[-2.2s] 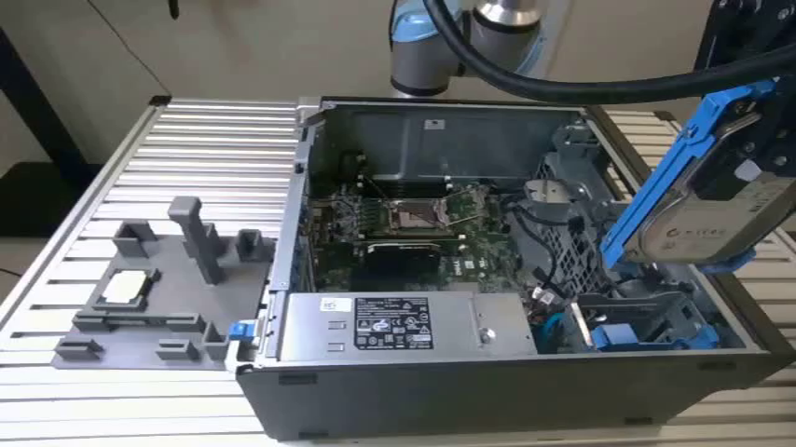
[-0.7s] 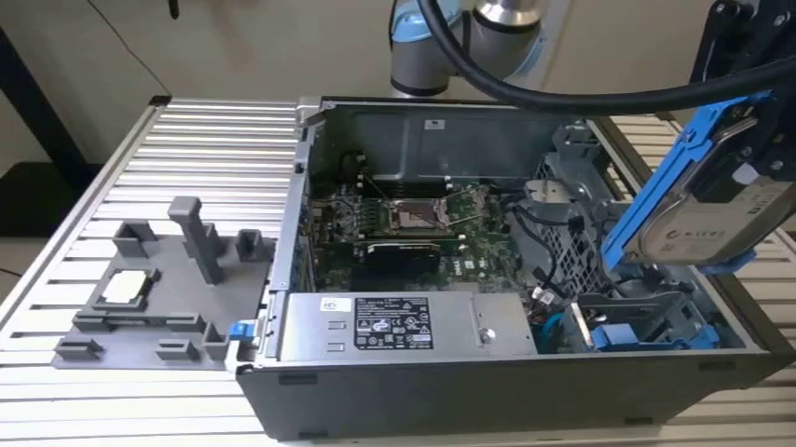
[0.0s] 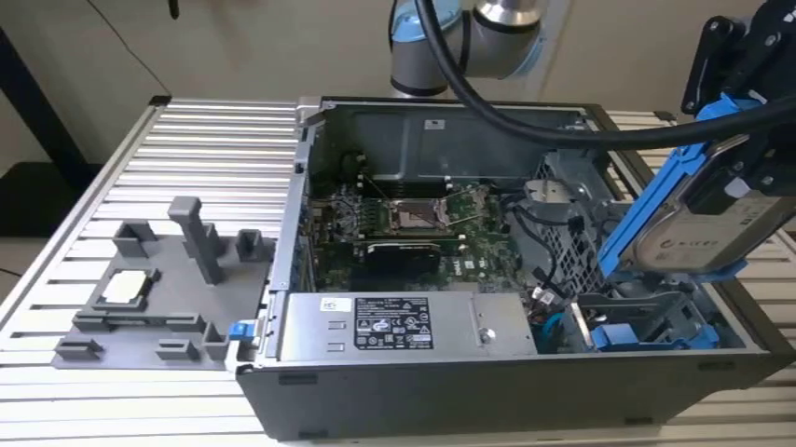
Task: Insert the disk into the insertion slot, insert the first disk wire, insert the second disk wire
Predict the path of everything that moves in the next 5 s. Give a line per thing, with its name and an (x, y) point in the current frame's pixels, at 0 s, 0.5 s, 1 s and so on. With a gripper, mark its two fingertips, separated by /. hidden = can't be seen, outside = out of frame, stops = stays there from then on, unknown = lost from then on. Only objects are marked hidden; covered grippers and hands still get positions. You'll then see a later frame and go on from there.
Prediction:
hard disk in blue caddy: (718, 199) (712, 207) (707, 214) (703, 219) (700, 224) (695, 230) (690, 237) (686, 244) (683, 251) (681, 256) (679, 261)
gripper: (683, 186)/(702, 209) (680, 195)/(698, 218) (675, 204)/(693, 227) (670, 212)/(688, 235) (668, 215)/(685, 238) (665, 218)/(682, 241) (660, 225)/(677, 248) (656, 233)/(672, 256) (657, 238)/(673, 261) (656, 242)/(672, 265) (653, 247)/(669, 270)

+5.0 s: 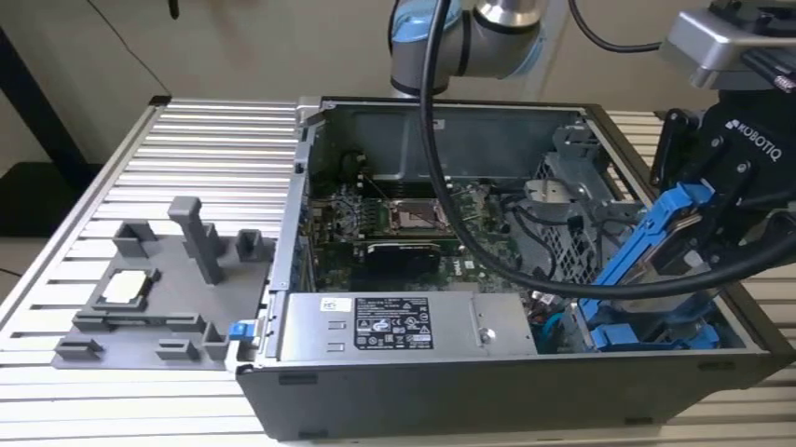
hard disk in blue caddy: (679, 261) (675, 266) (668, 272) (663, 278) (658, 283) (655, 286) (654, 288) (654, 289) (654, 289) (653, 291) (649, 296)
gripper: (653, 247)/(669, 270) (649, 253)/(665, 276) (644, 260)/(659, 282) (639, 266)/(653, 289) (634, 273)/(648, 295) (631, 277)/(644, 299) (630, 277)/(644, 300) (628, 274)/(646, 304) (628, 275)/(645, 304) stops

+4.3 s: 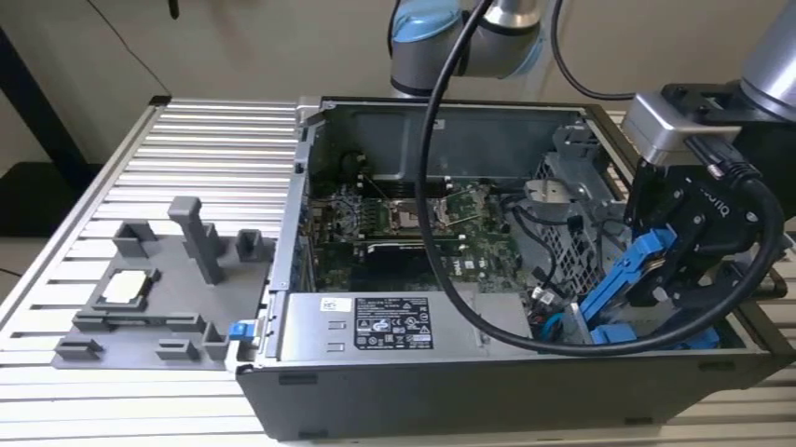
hard disk in blue caddy: (654, 289) (651, 294) (647, 298) (643, 303) (640, 307) (638, 309) (636, 311) (634, 313) (629, 320) (622, 329) (614, 339)
gripper: (630, 279)/(643, 301) (628, 280)/(641, 302) (625, 282)/(638, 304) (624, 281)/(638, 305) (624, 277)/(641, 306) (630, 269)/(648, 299) (630, 269)/(648, 299) (640, 256)/(660, 286) (653, 239)/(675, 269) (658, 232)/(680, 262) (658, 228)/(679, 258)

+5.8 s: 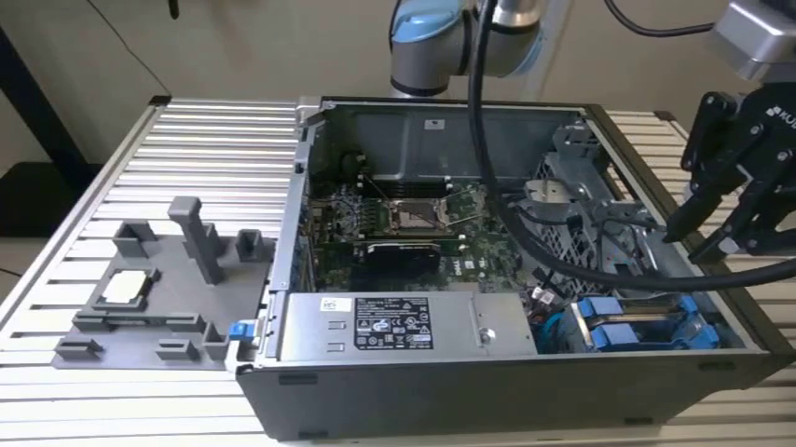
gripper: (681, 227)/(703, 258) (702, 230)/(725, 260) (710, 229)/(733, 259) (710, 230)/(733, 260) (707, 229)/(728, 259) (694, 225)/(713, 254) (683, 220)/(701, 247) (678, 221)/(695, 248) (678, 221)/(695, 248) (680, 225)/(691, 244) (679, 224)/(691, 243)

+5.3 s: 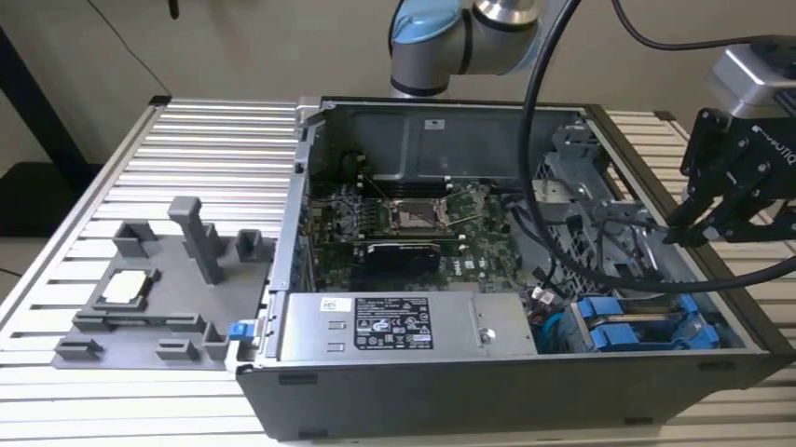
gripper: (677, 222)/(689, 241) (676, 222)/(688, 241) (676, 222)/(688, 241) (676, 222)/(688, 240) (678, 226)/(685, 237) (679, 227)/(684, 235) (672, 230)/(677, 238) (666, 242)/(672, 250) (673, 252)/(679, 260) (671, 256)/(678, 264) (669, 262)/(675, 270)

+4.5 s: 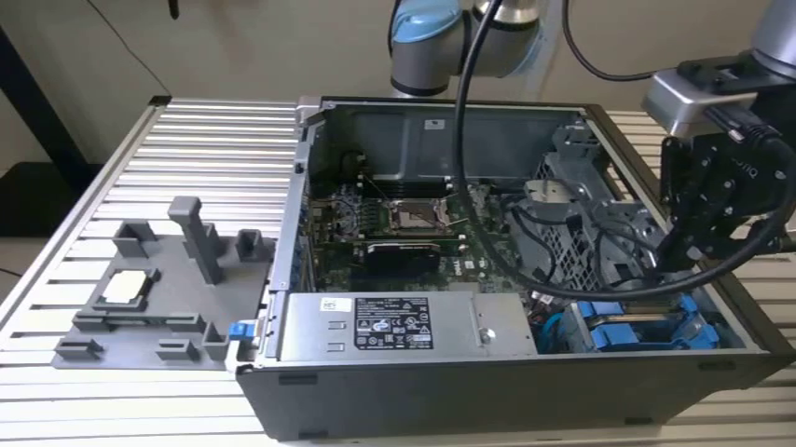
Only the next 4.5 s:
gripper: (671, 256)/(678, 264) (669, 262)/(675, 270) (666, 267)/(672, 275) (665, 272)/(671, 280) (664, 278)/(671, 286) (664, 284)/(670, 292) stops

